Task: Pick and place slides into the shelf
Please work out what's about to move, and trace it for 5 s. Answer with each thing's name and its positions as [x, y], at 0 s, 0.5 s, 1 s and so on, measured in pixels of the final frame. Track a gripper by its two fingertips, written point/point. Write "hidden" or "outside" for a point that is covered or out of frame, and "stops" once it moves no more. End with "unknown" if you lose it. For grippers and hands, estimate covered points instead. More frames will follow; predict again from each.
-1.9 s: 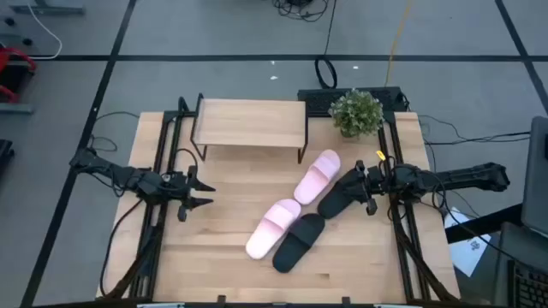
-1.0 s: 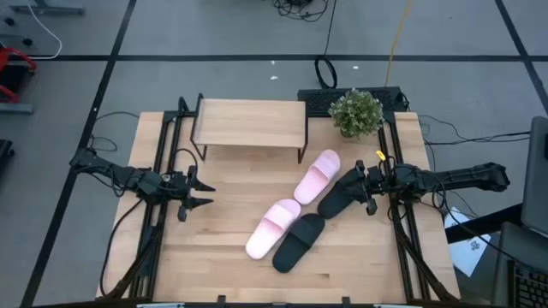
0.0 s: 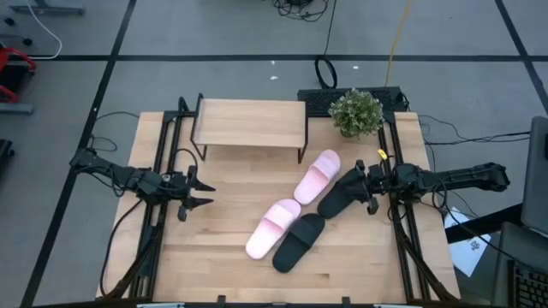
pink slide sandal: [273, 228] [273, 228] [273, 228] [273, 228] [273, 228] [273, 228] [273, 228] [255, 201] [232, 167] [221, 139] [218, 124]
robot's left gripper: [215, 191]/[213, 201] [209, 179]/[207, 189] [210, 197]/[205, 207] [239, 232]/[235, 243] [258, 224]/[257, 235] [271, 216]/[270, 225] [272, 212]/[272, 218] [269, 205]/[269, 206] [226, 155]/[226, 155] [209, 114]/[209, 114] [211, 108]/[211, 108]
robot's right gripper: [339, 194]/[337, 187] [354, 191]/[349, 186] [366, 206]/[359, 198] [323, 209]/[320, 199] [320, 209]/[317, 199] [318, 210]/[316, 200] [316, 211]/[314, 201] [317, 211]/[314, 201] [316, 211]/[314, 201] [316, 211]/[314, 201] [313, 203]/[312, 193]

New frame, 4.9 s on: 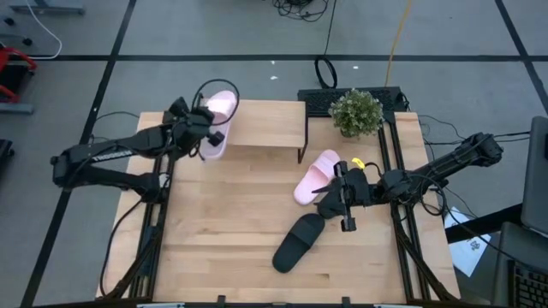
robot's left gripper: [209, 109]/[209, 109] [208, 103]/[208, 103] [207, 102]/[207, 102] [205, 104]/[205, 104] [205, 103]/[205, 103] [205, 103]/[205, 103] [205, 102]/[207, 104] [203, 101]/[209, 106] [201, 99]/[209, 105] [195, 99]/[204, 107] [187, 96]/[198, 104]

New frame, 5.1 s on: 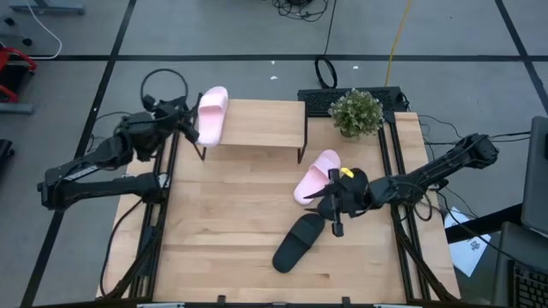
robot's right gripper: [304, 208]/[303, 198] [294, 205]/[295, 197] [321, 200]/[324, 193] [314, 187]/[318, 181] [313, 186]/[317, 180] [316, 181]/[320, 175] [321, 178]/[325, 173] [322, 175]/[326, 169] [325, 177]/[329, 171] [330, 174]/[335, 169] [328, 170]/[329, 169]

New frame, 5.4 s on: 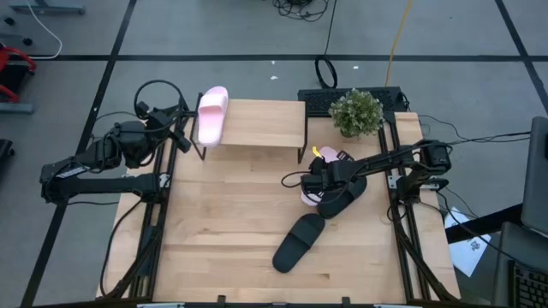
pink slide sandal: [319, 176] [320, 177] [322, 178] [306, 182] [275, 163] [259, 136] [255, 114] [250, 103] [243, 107] [238, 111] [239, 112]
robot's left gripper: [181, 106]/[191, 115] [181, 106]/[191, 115] [181, 108]/[191, 117] [179, 107]/[190, 116] [179, 107]/[190, 116] [170, 101]/[183, 109] [170, 101]/[182, 109] [173, 102]/[185, 110] [190, 106]/[201, 115] stops
robot's right gripper: [329, 168]/[329, 168] [330, 169]/[330, 169] [331, 165]/[331, 164] [323, 167]/[323, 167] [276, 151]/[276, 151] [259, 121]/[259, 121] [258, 93]/[258, 93] [259, 92]/[259, 92] [254, 97]/[254, 97] [251, 101]/[251, 101] [251, 101]/[251, 101]

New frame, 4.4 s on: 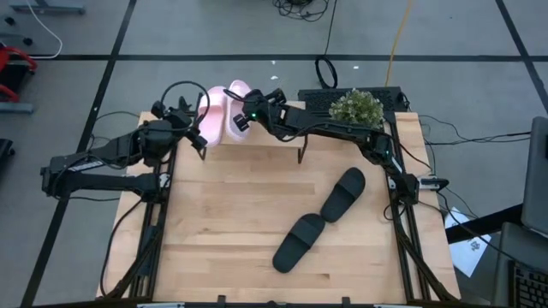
robot's right gripper: [251, 99]/[251, 99] [251, 101]/[251, 101] [251, 101]/[251, 101] [252, 103]/[252, 103] [250, 103]/[250, 103] [249, 101]/[249, 101] [253, 102]/[253, 102] [250, 104]/[250, 104] [249, 106]/[249, 105] [246, 107]/[247, 106] [241, 107]/[246, 104]

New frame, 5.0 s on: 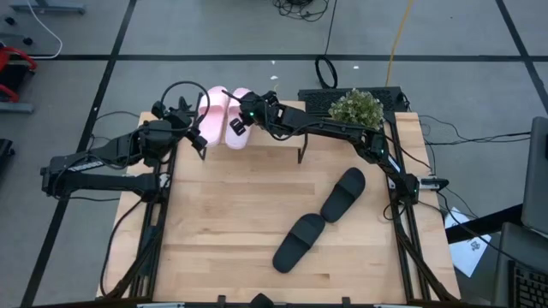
robot's right gripper: [241, 107]/[246, 104] [240, 105]/[244, 102] [235, 105]/[240, 102] [253, 110]/[257, 106] [255, 112]/[255, 112] [260, 115]/[260, 115] [256, 111]/[256, 111] [255, 107]/[255, 107] [253, 105]/[253, 105] stops

